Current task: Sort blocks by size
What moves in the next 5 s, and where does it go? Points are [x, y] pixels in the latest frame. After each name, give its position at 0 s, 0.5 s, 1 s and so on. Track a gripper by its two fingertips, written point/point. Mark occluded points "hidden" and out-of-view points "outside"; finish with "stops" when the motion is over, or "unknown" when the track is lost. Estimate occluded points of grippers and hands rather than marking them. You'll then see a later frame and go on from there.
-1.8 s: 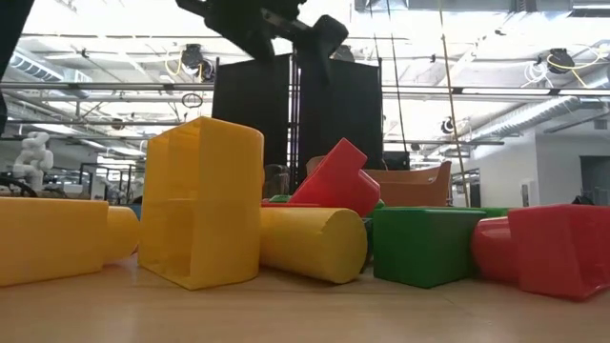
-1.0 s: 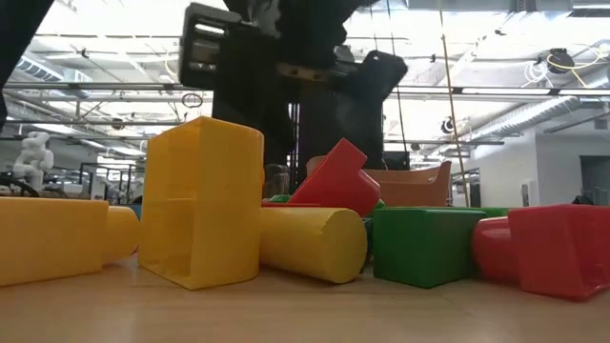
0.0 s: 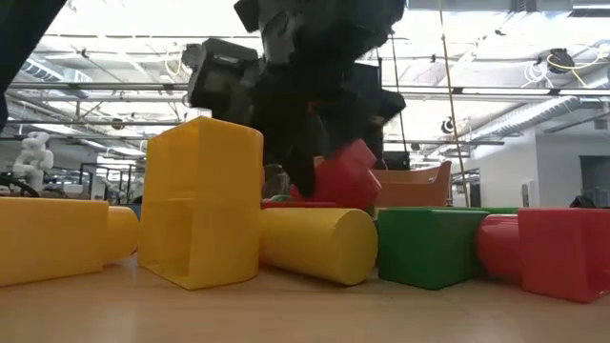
red stepped block: [338, 181] [357, 106] [335, 131] hidden hidden hidden hidden hidden hidden hidden hidden
robot's left gripper: [352, 176]/[321, 175] [364, 104]/[355, 106] [336, 128]/[342, 130] [334, 142]/[339, 147] [368, 80]/[378, 80] [410, 148]/[424, 147] [453, 160]/[461, 166] [429, 200]/[440, 209] [428, 213]/[436, 220] [423, 227]/[426, 230] [434, 139]/[437, 139]

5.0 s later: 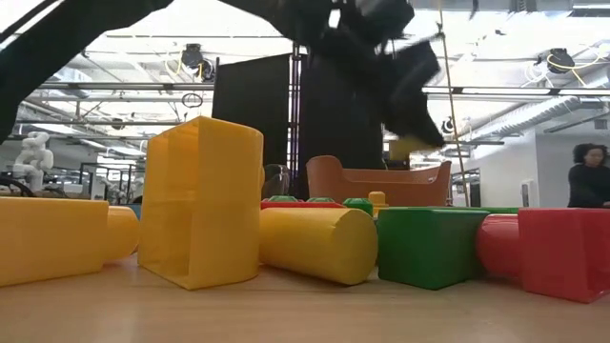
small yellow block: [410, 146] [375, 149] [354, 152] hidden hidden hidden hidden hidden hidden hidden hidden
small yellow block: [377, 208] [377, 208] [377, 208] [377, 208] [377, 208] [377, 208] [377, 208] [381, 207] [386, 206] [388, 184] [389, 147]
robot's left gripper: [434, 139]/[437, 139] [380, 124]/[383, 123] [365, 146]/[377, 145] [405, 102]/[411, 100] [391, 157]/[395, 160] [382, 170]/[385, 176] [379, 175]/[384, 179] [372, 192]/[376, 198] [377, 197]/[379, 200] [392, 179]/[395, 181] [386, 124]/[394, 125]

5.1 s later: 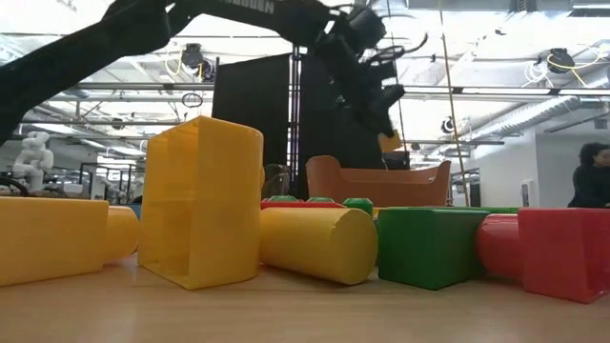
small yellow block: [389, 140] hidden hidden hidden hidden [373, 184] hidden hidden hidden hidden hidden
robot's left gripper: [380, 128]/[388, 129] [365, 138]/[380, 140] [430, 123]/[439, 124] [448, 155]/[467, 156] [443, 183]/[465, 186] [431, 212]/[456, 209] [439, 189]/[464, 182] [404, 145]/[435, 136] [419, 176]/[457, 169] [425, 203]/[468, 198] [425, 227]/[463, 225]

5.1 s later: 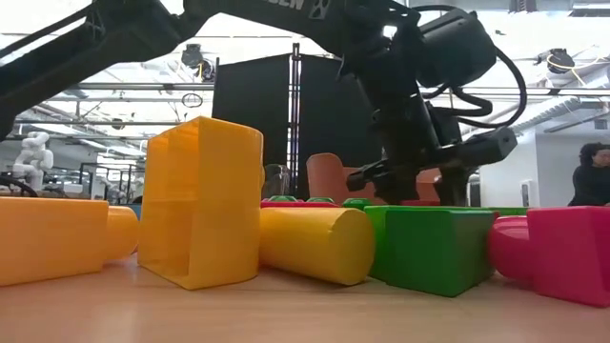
small red block: [422, 219] [417, 193] [390, 107] hidden hidden hidden hidden hidden hidden hidden hidden
robot's left gripper: [427, 227]/[458, 226] [428, 197]/[447, 194] [397, 104]/[409, 101] [375, 142]/[393, 140] [396, 86]/[413, 79] outside outside outside outside [235, 13]/[244, 2] [283, 102]/[259, 102]
robot's right gripper: outside outside outside outside outside/[495, 8] [531, 157]/[560, 162] [519, 199]/[521, 199] [500, 237]/[501, 237] [373, 188]/[373, 188] [373, 18]/[373, 18] outside

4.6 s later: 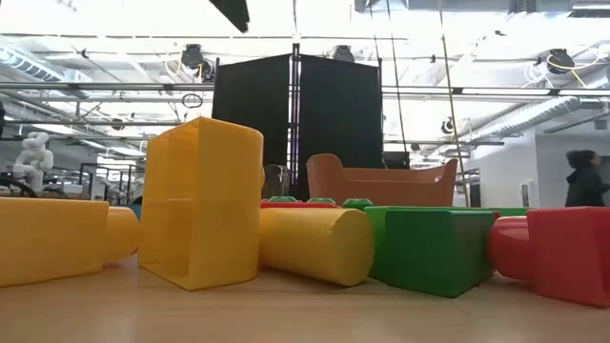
robot's left gripper: [249, 28]/[251, 20] [291, 114]/[268, 117] [275, 178]/[263, 182] [255, 181]/[278, 182] [253, 177]/[285, 175] [249, 196]/[285, 195] [242, 206]/[278, 203] [243, 220]/[271, 218] [262, 212]/[278, 210] [289, 146]/[304, 141] [257, 86]/[268, 84]

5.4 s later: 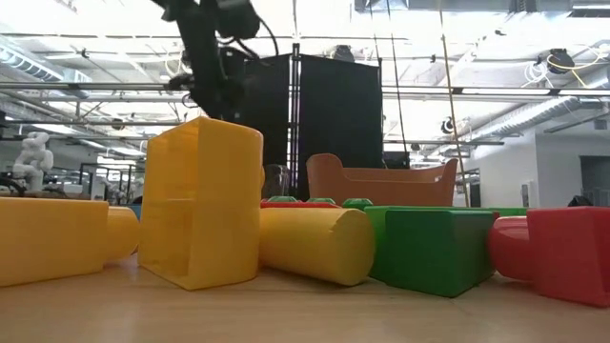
robot's left gripper: [221, 116]/[231, 118] [203, 143]/[214, 146] [207, 140]/[220, 146] [261, 86]/[261, 73] [259, 149]/[246, 135] [237, 196]/[221, 193] [245, 221]/[235, 219] [245, 227]/[240, 227] [245, 219]/[241, 218] [250, 185]/[247, 182] [251, 108]/[258, 108]

